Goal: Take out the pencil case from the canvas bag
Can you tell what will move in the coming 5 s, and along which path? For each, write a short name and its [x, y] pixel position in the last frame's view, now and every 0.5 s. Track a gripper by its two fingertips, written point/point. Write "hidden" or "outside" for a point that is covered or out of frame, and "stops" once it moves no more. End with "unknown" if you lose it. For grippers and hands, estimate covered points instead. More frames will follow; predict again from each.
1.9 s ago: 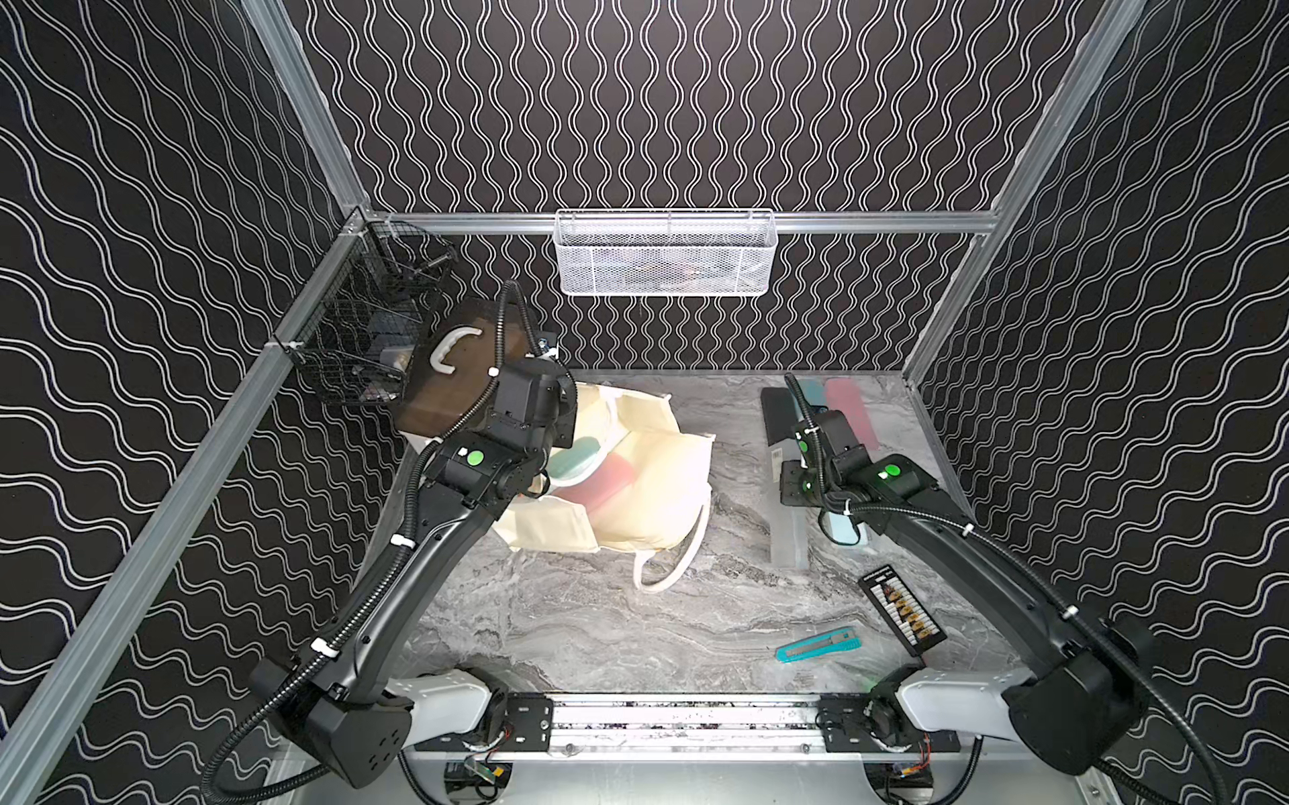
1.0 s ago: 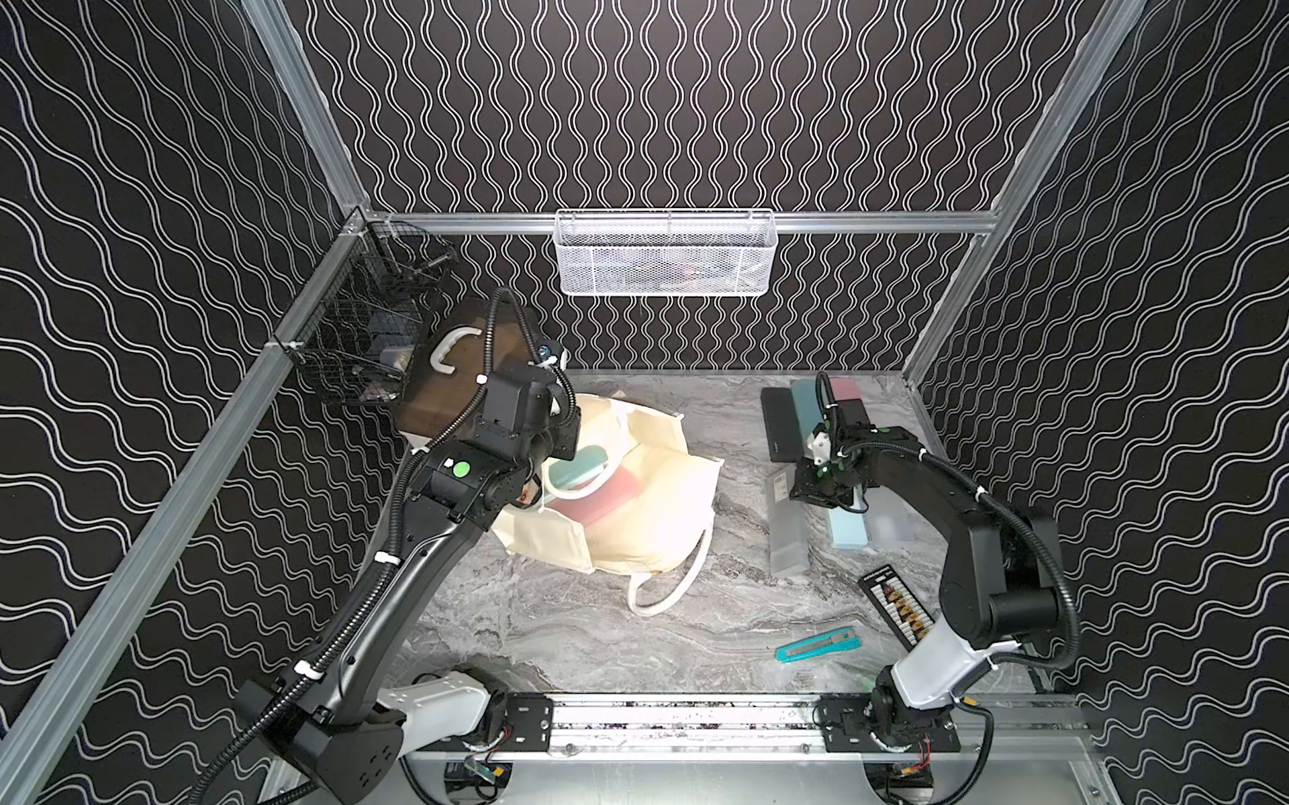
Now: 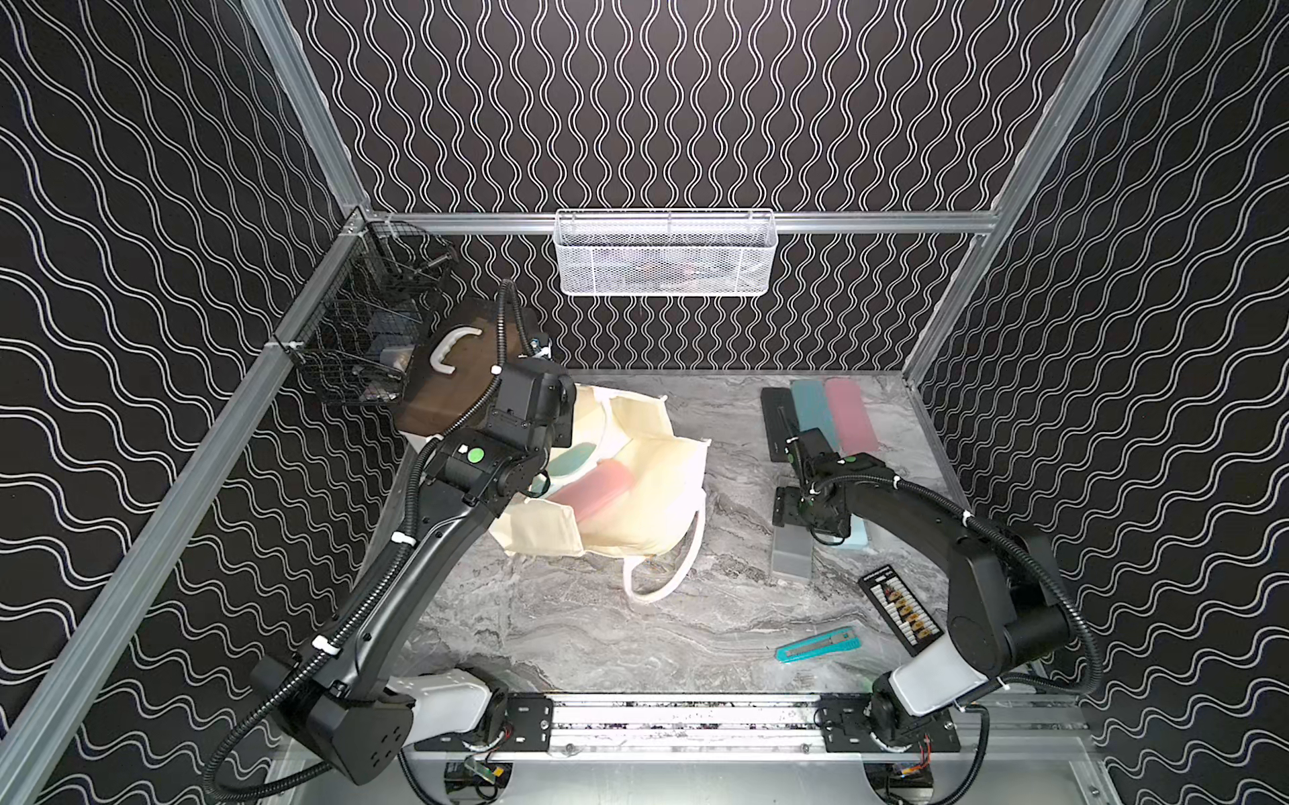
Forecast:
cream canvas bag: [606, 483] [601, 478] [600, 477] [602, 477] [611, 476] [624, 475] [642, 477] [644, 489] [652, 497] [655, 489] [653, 485]
translucent gray pencil case: [792, 529] [792, 529] [802, 515] [806, 505] stops
pink pencil case: [588, 489] [583, 484] [582, 483] [584, 483] [594, 480] [609, 477] [632, 479] [642, 493] stops
teal pencil case: [566, 465] [561, 462] [560, 461] [562, 461] [573, 458] [590, 454] [615, 453] [628, 467] stops
left gripper: [570, 427]/[564, 433] [568, 427]/[562, 433] [568, 427]/[562, 433] [576, 431]/[570, 437] [588, 428]/[582, 434] [603, 424]/[597, 431] [618, 417]/[611, 425] [616, 423]/[610, 431] [616, 429]/[610, 437] stops
right gripper: [775, 521]/[810, 525] [769, 528]/[808, 533] [777, 525]/[814, 529] [777, 515]/[814, 517] [785, 495]/[808, 488] [787, 483]/[791, 464] [734, 529]/[712, 497] [681, 549]/[669, 523] [681, 529]/[677, 505] [683, 515]/[675, 495] [681, 511]/[673, 488]

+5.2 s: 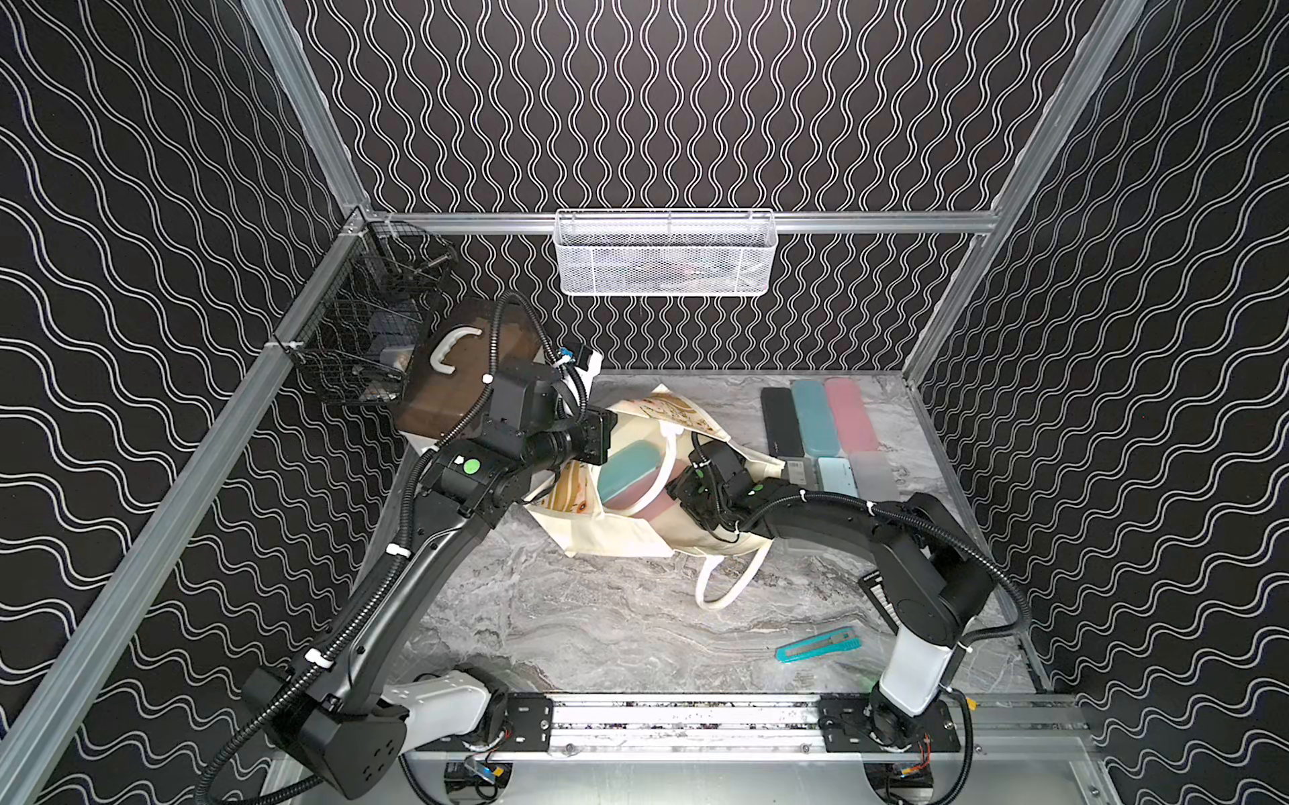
cream canvas bag: [652, 483] [651, 483] [655, 482] [659, 480] [657, 480] [654, 484] [663, 487] stops
left gripper: [612, 435]/[606, 443] [611, 435]/[605, 443] [608, 433]/[602, 442] [605, 433]/[599, 441] [610, 432]/[604, 440] [630, 432]/[625, 440] [642, 432]/[638, 440] [638, 426]/[634, 434] [631, 419]/[627, 427] [632, 423]/[628, 431] [637, 430]/[633, 438]
right gripper: [681, 509]/[673, 485] [678, 505]/[671, 482] [684, 498]/[676, 476] [690, 491]/[681, 468] [689, 493]/[682, 470] [690, 505]/[686, 482] [702, 505]/[697, 481] [707, 500]/[703, 475] [707, 496]/[703, 471] [691, 491]/[688, 466] [681, 490]/[678, 466]

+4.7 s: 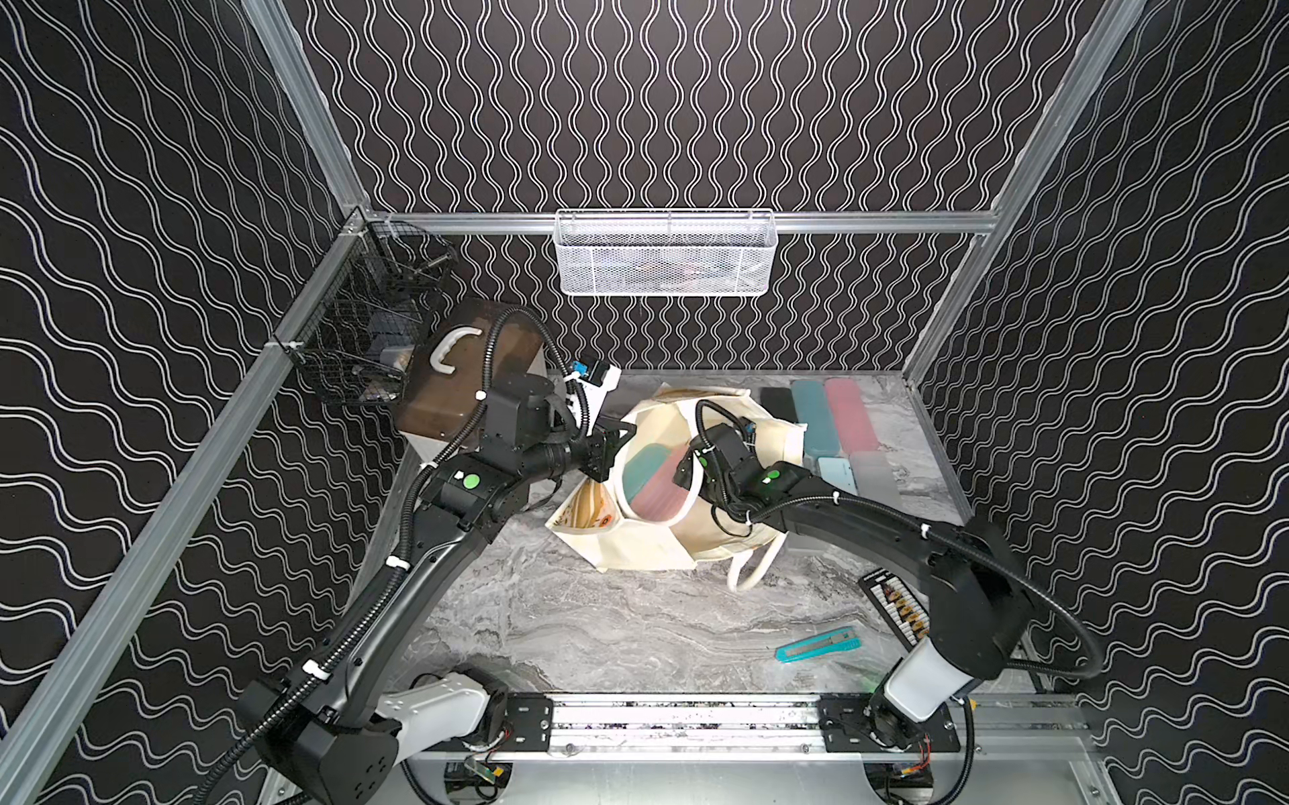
right gripper: [681, 489]/[679, 465] [682, 490]/[677, 466] [688, 487]/[682, 464] [701, 485]/[693, 460] [696, 508]/[682, 479] [686, 543]/[675, 514] [690, 544]/[685, 516] [689, 523]/[685, 498] [687, 509]/[679, 485] stops

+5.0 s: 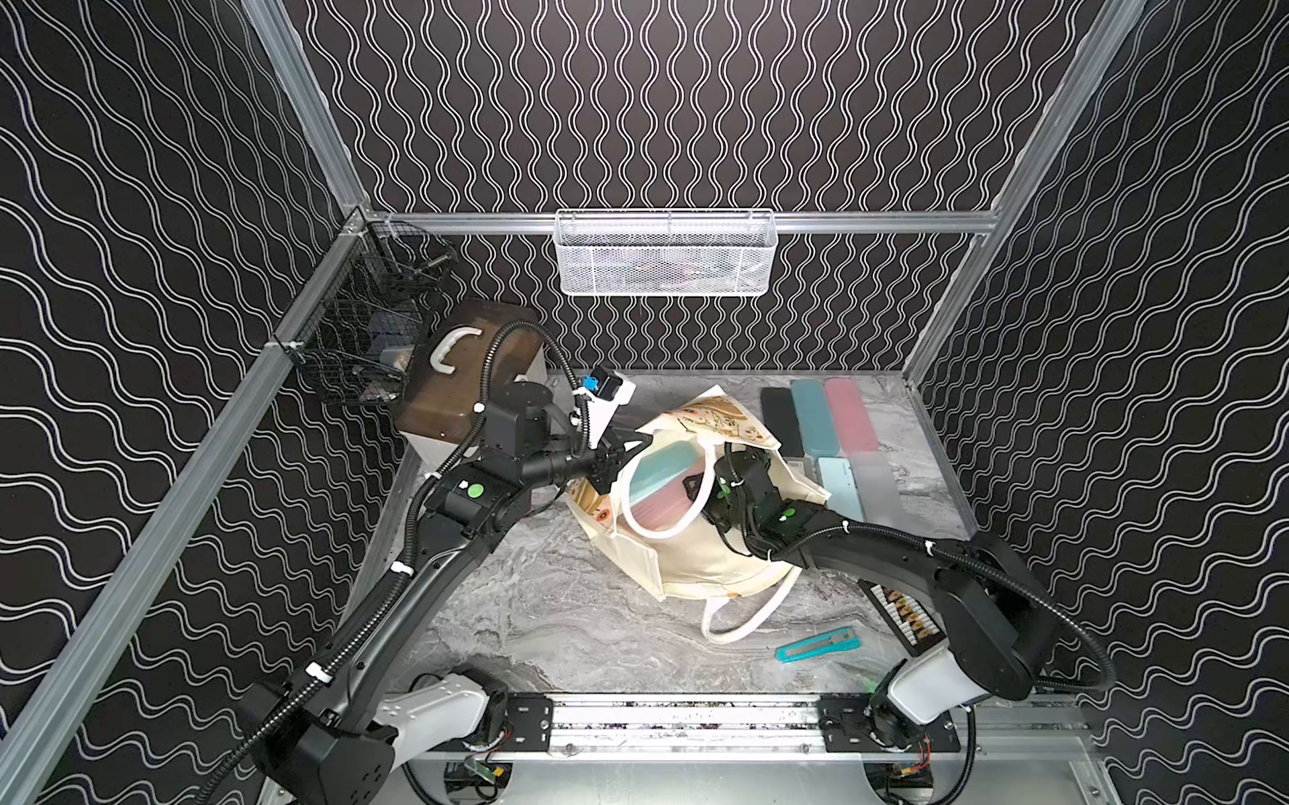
cream canvas bag: [691, 501] [682, 506] [674, 498] [671, 492] [657, 491] [618, 487] [578, 498] [578, 500] [576, 498] [572, 497] [588, 484]
pink pencil case: [669, 501] [675, 502] [686, 503] [698, 496] [707, 484] [750, 456] [760, 475] [763, 507] [761, 520] stops
teal pencil case: [657, 473] [651, 479] [650, 483] [652, 496] [638, 497] [592, 478] [543, 481] [545, 485] [543, 486] [538, 487] [558, 474]
dark green pencil case: hidden [657, 509] [660, 513] [664, 525] [651, 522] [605, 500] [555, 505] [559, 512] [557, 514] [552, 515] [571, 502]
left gripper: [652, 437]/[648, 443] [638, 420]/[634, 428] [614, 414]/[609, 422] [595, 419]/[590, 427] [589, 421]/[583, 429] [572, 422]/[565, 430] [550, 424]/[544, 432] [536, 426]/[530, 434] [531, 428]/[525, 436] [528, 429]/[522, 437] [548, 416]/[542, 424]
right gripper: [693, 501]/[685, 479] [695, 507]/[684, 480] [707, 515]/[687, 482] [724, 511]/[697, 475] [736, 497]/[709, 460] [768, 473]/[751, 432] [755, 465]/[767, 458] [746, 481]/[772, 481] [738, 489]/[775, 488] [729, 493]/[777, 491] [738, 529]/[777, 530]

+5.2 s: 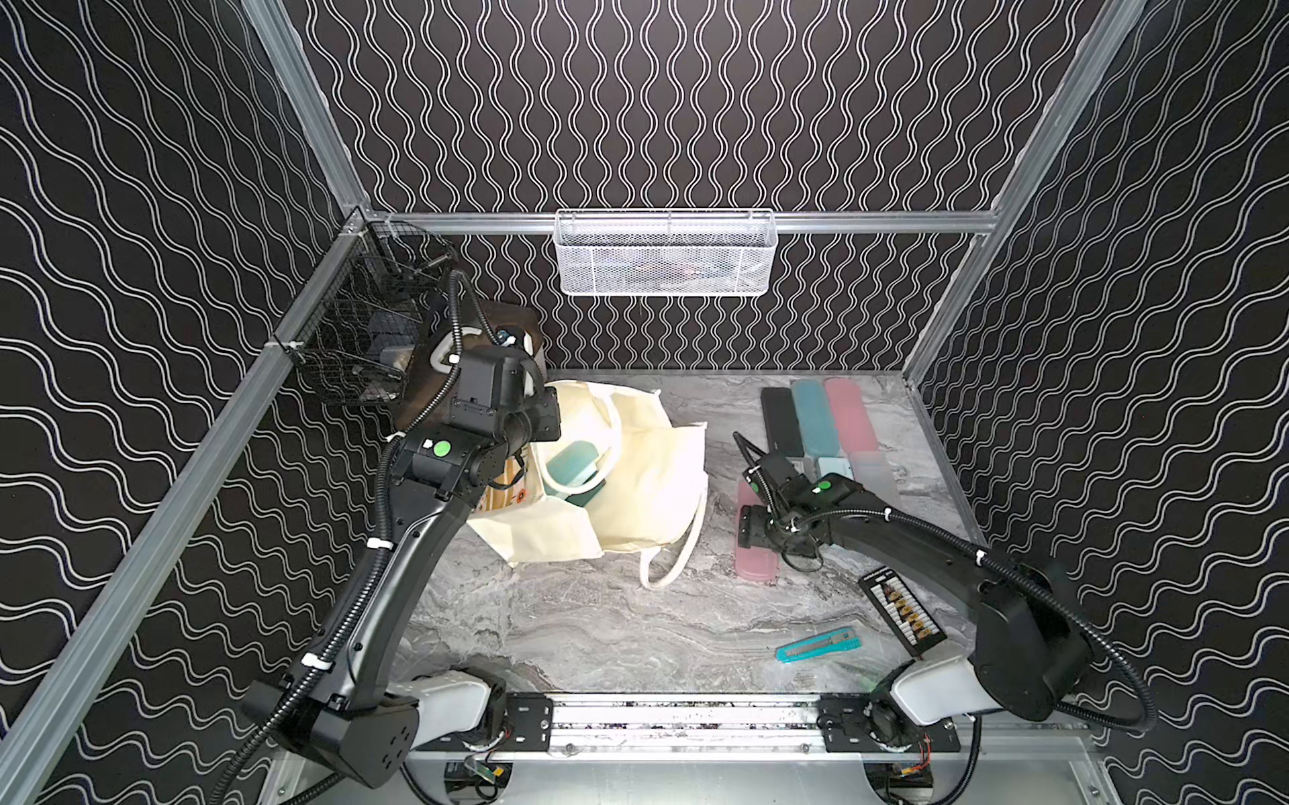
cream canvas bag: [594, 479] [586, 485] [582, 489] [584, 489] [585, 497] [580, 504] [583, 504] [592, 503] [603, 501] [620, 498] [619, 490]
pink pencil case: [757, 529] [755, 531] [755, 531] [751, 517] [734, 458] [737, 429] stops
teal pencil case: [566, 469] [560, 475] [556, 475] [560, 475] [557, 481] [552, 490] [556, 490] [567, 488] [580, 485] [597, 475] [604, 468]
dark green pencil case: [578, 497] [572, 503] [568, 503] [572, 503] [567, 511] [564, 520] [568, 521] [578, 519] [589, 515] [603, 503] [608, 495]
left gripper: [556, 411]/[550, 419] [550, 409]/[544, 417] [546, 411]/[540, 419] [548, 417]/[542, 425] [543, 430]/[537, 438] [538, 437]/[532, 445] [541, 435]/[535, 443] [549, 430]/[543, 438] [561, 423]/[555, 431] [583, 409]/[577, 417] [588, 400]/[582, 408]
right gripper: [741, 543]/[777, 545] [725, 555]/[771, 559] [727, 555]/[773, 559] [729, 543]/[771, 549] [717, 485]/[759, 488] [719, 450]/[759, 451] [722, 445]/[758, 442] [729, 442]/[753, 431] [744, 442]/[756, 423] [766, 468]/[767, 438] [708, 545]/[694, 513]

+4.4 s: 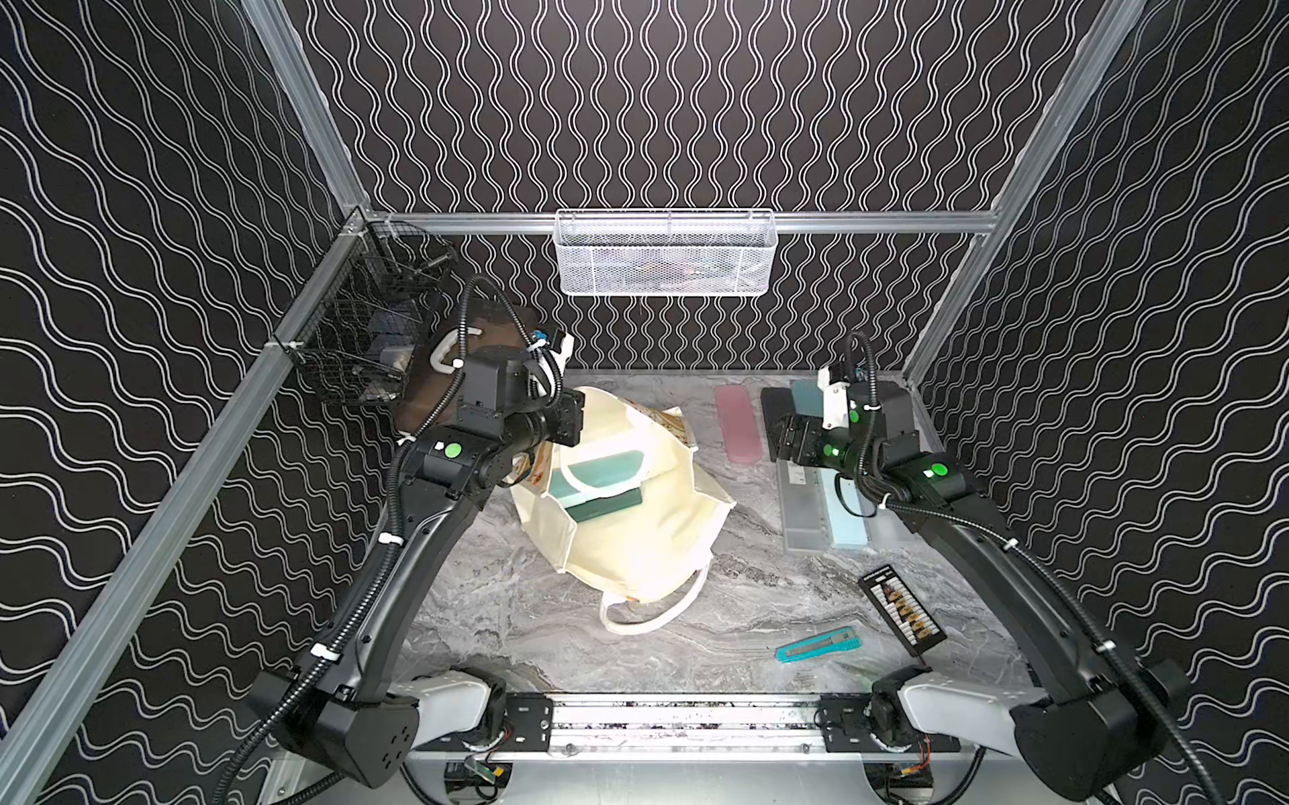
cream canvas bag: [620, 499] [619, 492] [619, 485] [620, 481] [632, 486] [653, 495] [663, 490] [666, 498] [667, 508] [673, 513] [686, 510]
teal pencil case: [596, 477] [602, 469] [606, 463] [606, 459] [609, 466] [617, 479] [623, 479] [625, 488] [626, 498] [626, 501] [638, 510]
dark green pencil case: [602, 505] [607, 496] [611, 489] [611, 485] [617, 491] [629, 504] [637, 505] [638, 512] [638, 520] [641, 521] [655, 536]
left gripper: [582, 411]/[576, 419] [587, 402]/[581, 410] [589, 395]/[582, 403] [585, 397]/[579, 405] [590, 411]/[585, 419] [604, 422]/[600, 430] [613, 424]/[608, 432] stops
right gripper: [777, 453]/[781, 423] [719, 530]/[708, 498] [670, 574]/[655, 543] [652, 555]/[646, 526] [655, 524]/[653, 498] [654, 509]/[652, 485] [658, 494]/[654, 470] [658, 487]/[653, 464] [657, 484]/[651, 462] [663, 487]/[657, 465] [668, 488]/[661, 468]

